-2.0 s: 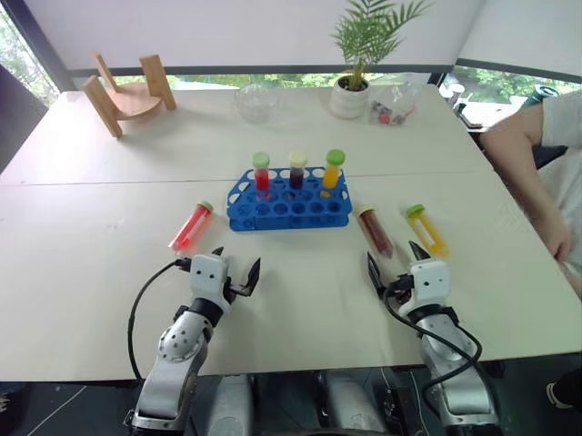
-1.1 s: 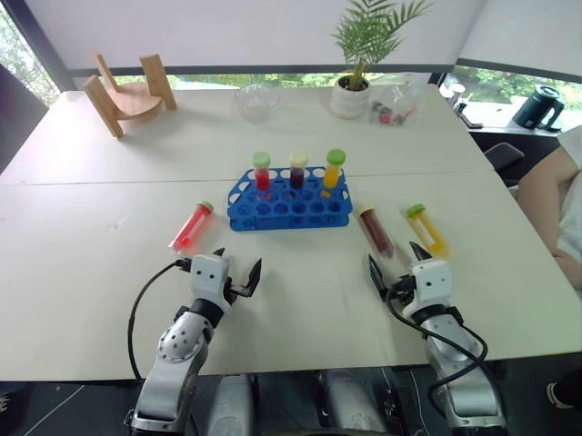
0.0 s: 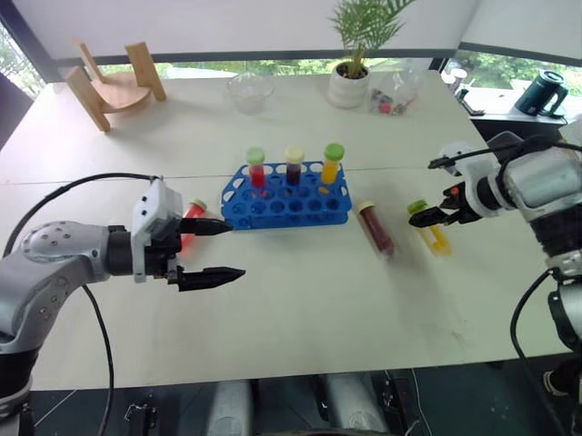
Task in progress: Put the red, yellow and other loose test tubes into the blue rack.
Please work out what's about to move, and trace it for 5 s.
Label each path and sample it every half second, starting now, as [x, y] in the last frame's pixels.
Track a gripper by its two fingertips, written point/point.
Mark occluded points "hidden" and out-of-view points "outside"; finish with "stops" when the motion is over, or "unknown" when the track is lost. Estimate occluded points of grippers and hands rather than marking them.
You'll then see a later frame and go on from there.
yellow test tube with green cap: [429, 228] [426, 221] [350, 153] [337, 155] [331, 167] [326, 177] [324, 185] [322, 192] stops
brown test tube with cream cap: [376, 230] [366, 225] [366, 225] [366, 225] [365, 225] [365, 225] [363, 225] [362, 224] [366, 227] [370, 232] [289, 217]
left gripper: [234, 227]/[246, 272] [226, 233]/[237, 277] [216, 226]/[232, 268] [218, 221]/[235, 263] [220, 220]/[238, 262] [222, 217]/[241, 260] [228, 218]/[247, 261] [235, 219]/[253, 261] [236, 218]/[255, 260] [234, 221]/[253, 261] [216, 221]/[236, 259]
right gripper: [408, 223]/[438, 205] [410, 222]/[426, 209] [335, 151]/[356, 141] [323, 148]/[348, 141] [318, 160]/[341, 154] [315, 169]/[337, 163] [337, 190]/[358, 176] [359, 212]/[378, 189] [352, 226]/[369, 209] [351, 231]/[364, 219] [276, 223]/[287, 205]

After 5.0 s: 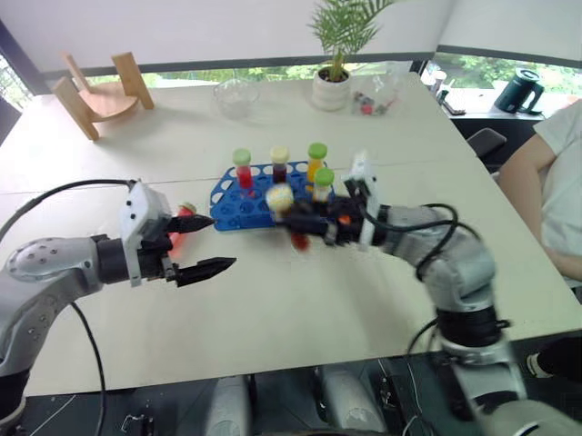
yellow test tube with green cap: [321, 193] [321, 193] [325, 193] [325, 193] [326, 193] [327, 193] [331, 193] stops
brown test tube with cream cap: [289, 217] [286, 179] [286, 182] [287, 192] [287, 197] [288, 197] [292, 197] stops
red test tube with green cap: [176, 229] [176, 229] [178, 229] [179, 229] [179, 229] [179, 226] [184, 217] [200, 177] [255, 167] [256, 182] [258, 187]
left gripper: [216, 221]/[236, 259] [214, 213]/[235, 253] [216, 216]/[236, 254] [214, 217]/[235, 253] [204, 212]/[214, 232] [195, 204]/[189, 203] [197, 199]/[196, 201] [208, 164]/[214, 168] [244, 147]/[267, 154] [249, 164]/[269, 172] [249, 168]/[271, 176]
right gripper: [276, 223]/[287, 205] [274, 166]/[298, 161] [275, 168]/[297, 164] [273, 189]/[300, 178] [289, 231]/[308, 198] [316, 264]/[316, 211] [323, 260]/[320, 205] [329, 259]/[327, 201] [326, 252]/[331, 195] stops

